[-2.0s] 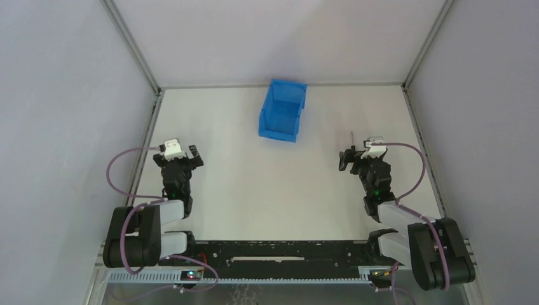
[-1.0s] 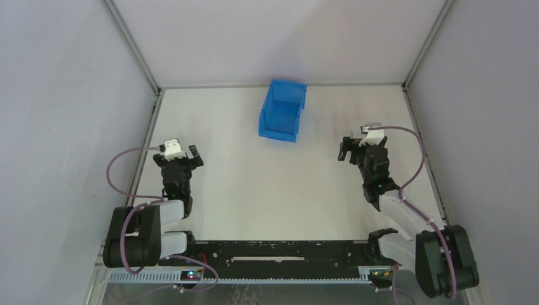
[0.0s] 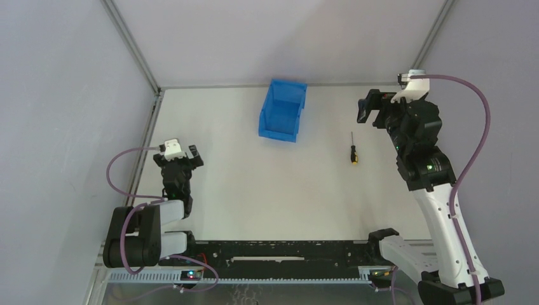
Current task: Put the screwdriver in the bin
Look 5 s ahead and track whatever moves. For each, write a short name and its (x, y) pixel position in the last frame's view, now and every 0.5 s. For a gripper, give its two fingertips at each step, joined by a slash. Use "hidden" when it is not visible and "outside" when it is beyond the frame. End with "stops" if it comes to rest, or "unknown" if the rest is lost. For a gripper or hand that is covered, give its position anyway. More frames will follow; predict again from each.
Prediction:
black and yellow screwdriver: (354, 149) (354, 149) (354, 149) (353, 149) (351, 148) (354, 141) (363, 109) (365, 95) (349, 97) (323, 90) (297, 85)
right gripper: (360, 121)/(406, 123) (348, 127)/(388, 128) (340, 141)/(373, 141) (340, 155)/(366, 155) (349, 155)/(355, 155) (352, 148)/(358, 148) (360, 119)/(367, 119) (360, 105)/(368, 105) (346, 107)/(353, 107) (320, 100)/(327, 100) (293, 96)/(301, 96)

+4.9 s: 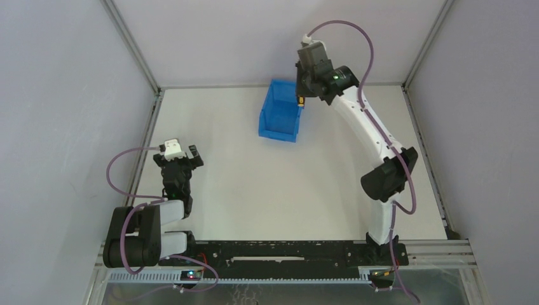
black and yellow screwdriver: (300, 85) (286, 86) (282, 101) (281, 110) (284, 118) stops
right gripper: (296, 95)/(304, 95) (283, 97)/(290, 97) (279, 109)/(286, 109) (278, 117)/(285, 117) (277, 123)/(289, 123) (275, 121)/(291, 121) (275, 101)/(300, 102) (266, 91)/(305, 91) (281, 96)/(320, 95) (329, 99)/(370, 102) (348, 103)/(389, 106)

